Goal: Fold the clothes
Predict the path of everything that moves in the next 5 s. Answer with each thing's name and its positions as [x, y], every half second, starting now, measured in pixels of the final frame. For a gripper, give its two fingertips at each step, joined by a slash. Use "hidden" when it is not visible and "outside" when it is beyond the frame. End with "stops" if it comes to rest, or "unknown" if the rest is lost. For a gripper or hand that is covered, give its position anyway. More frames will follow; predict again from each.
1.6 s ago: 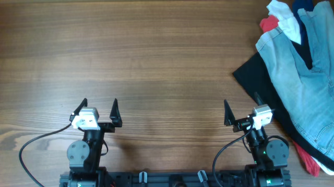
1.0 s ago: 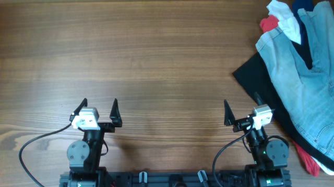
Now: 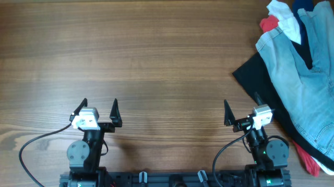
light blue denim shorts: [307, 79] [307, 79] [307, 79] [307, 79] [307, 79] [307, 79] [307, 79] [307, 79] [307, 79] [308, 78] [306, 72]
robot's left gripper: [85, 99]/[113, 99] [85, 99]/[113, 99] [87, 99]/[114, 99] [87, 93]/[115, 93] [94, 90]/[120, 88] [97, 88]/[123, 86] stops
robot's right gripper: [226, 100]/[254, 93] [226, 100]/[254, 93] [226, 99]/[252, 94] [230, 83]/[257, 80] [226, 79]/[253, 75] [243, 54]/[270, 57] [257, 58]/[279, 65] [264, 65]/[276, 69] [267, 64]/[280, 69] [272, 70]/[272, 70] [276, 45]/[276, 45]

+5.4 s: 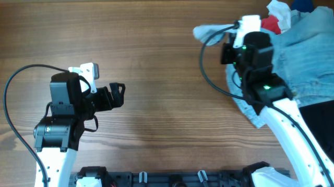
light blue denim shorts: [286, 65] [264, 63] [259, 62] [257, 62] [256, 61] [255, 61] [252, 61] [241, 63] [231, 65] stops
robot's left gripper: [98, 89]/[123, 87] [97, 89]/[123, 87] [107, 82]/[132, 82] [123, 83]/[147, 85] [118, 82]/[143, 82] [118, 82]/[143, 82] [109, 74]/[134, 72] [105, 75]/[130, 72] [126, 86]/[148, 84] [145, 101]/[163, 89] [156, 99]/[171, 85]
robot's right gripper: [228, 34]/[228, 34] [198, 25]/[203, 25] [220, 57]/[247, 63] [223, 93]/[249, 98] [219, 111]/[242, 115] [229, 112]/[229, 112] [195, 97]/[196, 97] [173, 111]/[197, 105] [190, 92]/[218, 90] [214, 82]/[243, 85] [214, 83]/[243, 86]

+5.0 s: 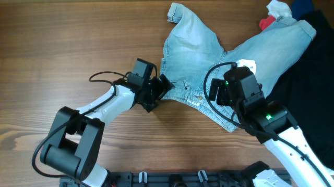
light blue denim shorts: [231, 65] [231, 65] [185, 66] [139, 66] [136, 65] [135, 64] [135, 64] [141, 69] [152, 76] [155, 77] [155, 77]
robot's left gripper: [156, 99]/[171, 85] [164, 88]/[164, 88] [123, 66]/[123, 66] [75, 94]/[86, 73] [97, 117]/[112, 98] [98, 124]/[112, 105] [98, 123]/[112, 105] [97, 123]/[112, 105] [83, 128]/[96, 108] [94, 126]/[108, 107] [105, 131]/[118, 113]
robot's right gripper: [214, 83]/[243, 86] [215, 84]/[244, 87] [215, 84]/[244, 87] [215, 84]/[244, 87] [208, 85]/[235, 88] [212, 80]/[234, 87] [203, 77]/[221, 81] [214, 88]/[214, 88] [238, 102]/[240, 102] [231, 98]/[249, 102] [231, 97]/[248, 101]

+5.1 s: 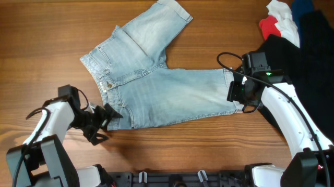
light blue denim shorts: [155, 77] [155, 77] [152, 77] [145, 79] [140, 81] [140, 81] [140, 81] [144, 81] [151, 81] [159, 81] [161, 82]
robot's left gripper: [106, 133]/[120, 116] [111, 122]/[113, 120] [109, 122]/[109, 122] [81, 128]/[85, 117] [75, 122]/[81, 108] [69, 120]/[77, 101] stops
robot's right gripper: [231, 96]/[248, 100] [231, 96]/[248, 100] [231, 96]/[248, 100] [216, 78]/[238, 82] [198, 61]/[216, 63] [184, 30]/[201, 34] [178, 31]/[194, 36] [183, 35]/[183, 35] [191, 42]/[191, 42] [227, 55]/[228, 55] [230, 57]/[239, 59]

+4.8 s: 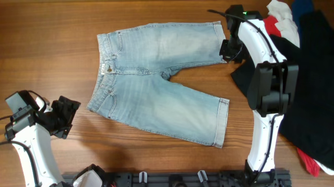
robot's left gripper: [69, 121]/[78, 103] [77, 118]/[90, 100] [83, 119]/[101, 103] [81, 110]/[94, 98] [83, 113]/[96, 101] [90, 107]/[90, 107] [93, 118]/[93, 118] [94, 122]/[94, 122] stops
robot's right gripper: [230, 61]/[235, 63] [238, 42]/[249, 45] [227, 64]/[239, 67] [226, 87]/[238, 90] [223, 96]/[235, 99] [216, 113]/[228, 116] [213, 135]/[225, 139] [212, 144]/[222, 152] [208, 140]/[219, 154] [212, 137]/[219, 150] [217, 141]/[220, 147]

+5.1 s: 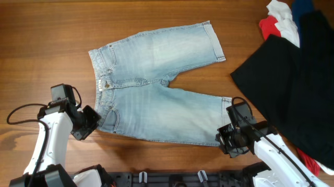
light blue denim shorts: [160, 88] [159, 88] [158, 84] [156, 82] [154, 79] [152, 77] [151, 77] [150, 76] stops
robot's left gripper: [95, 123]/[95, 123] [95, 124]/[95, 124] [89, 117]/[90, 117] [88, 119]/[88, 119] [81, 99]/[81, 99] [83, 84]/[83, 83] [82, 80]/[82, 80] [71, 86]/[85, 73] [72, 91]/[86, 76] [81, 97]/[94, 83] [80, 76]/[92, 63]
robot's right gripper: [217, 141]/[220, 146] [220, 143]/[220, 143] [232, 121]/[232, 121] [248, 109]/[248, 109] [233, 63]/[233, 63] [220, 49]/[220, 49] [216, 50]/[216, 50] [208, 35]/[229, 41] [211, 49]/[232, 56] [213, 63]/[236, 69] [213, 64]/[236, 71]

